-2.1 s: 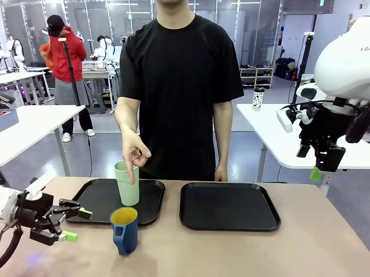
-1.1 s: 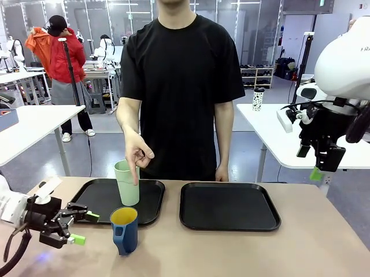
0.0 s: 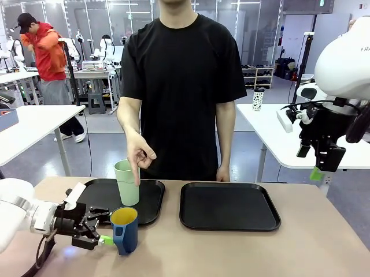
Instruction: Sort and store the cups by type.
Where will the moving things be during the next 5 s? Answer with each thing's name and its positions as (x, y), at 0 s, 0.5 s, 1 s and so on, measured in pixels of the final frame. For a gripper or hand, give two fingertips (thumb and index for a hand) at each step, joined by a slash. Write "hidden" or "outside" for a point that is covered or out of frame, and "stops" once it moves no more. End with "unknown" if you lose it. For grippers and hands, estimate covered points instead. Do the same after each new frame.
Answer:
blue mug with yellow interior: (124, 230) (124, 230) (124, 230) (125, 229) (127, 227) (129, 228) (129, 226) (129, 225) (138, 218) (160, 198) (182, 178)
hand on the left: (154, 158)/(138, 185) (154, 157)/(138, 184) (154, 157)/(138, 184) (154, 157)/(138, 184) (155, 142)/(140, 165) (159, 68)/(154, 73) (152, 83)/(152, 83) (139, 172)/(136, 180) (139, 172)/(136, 180) outside outside
robot's left gripper: (114, 241)/(121, 220) (119, 238)/(125, 217) (125, 240)/(132, 219) (133, 233)/(138, 217) (135, 233)/(139, 217) (139, 239)/(144, 222) (137, 231)/(142, 213) (137, 232)/(142, 214) (139, 232)/(144, 214) (172, 217)/(169, 200) (199, 178)/(190, 167)

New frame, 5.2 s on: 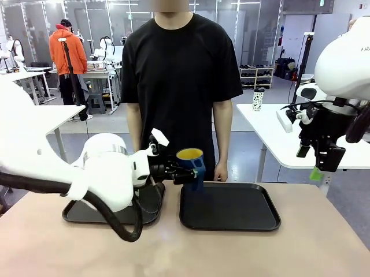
blue mug with yellow interior: (191, 170) (199, 173) (196, 170) (199, 177) (208, 189) (209, 192) (210, 195) stops
robot's left gripper: (203, 169)/(193, 158) (210, 171)/(201, 160) (207, 168)/(197, 158) (211, 177)/(201, 166) (219, 186)/(210, 176) (221, 193)/(212, 182) (222, 196)/(213, 185) (221, 199)/(210, 184) (219, 201)/(208, 187) (217, 204)/(206, 189) (209, 202)/(198, 187)

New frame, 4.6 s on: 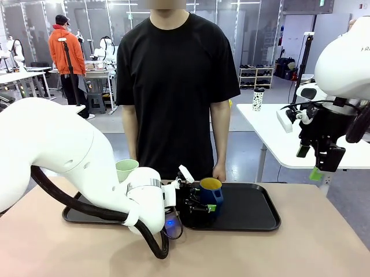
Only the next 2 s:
hand on the right: (214, 180)/(219, 185) (211, 180)/(216, 185) (208, 181)/(213, 185) (204, 181)/(210, 185) (201, 180)/(206, 185)
robot's left gripper: (216, 205)/(205, 190) (207, 201)/(196, 186) (200, 203)/(189, 189) (192, 206)/(181, 191) (190, 207)/(179, 192)

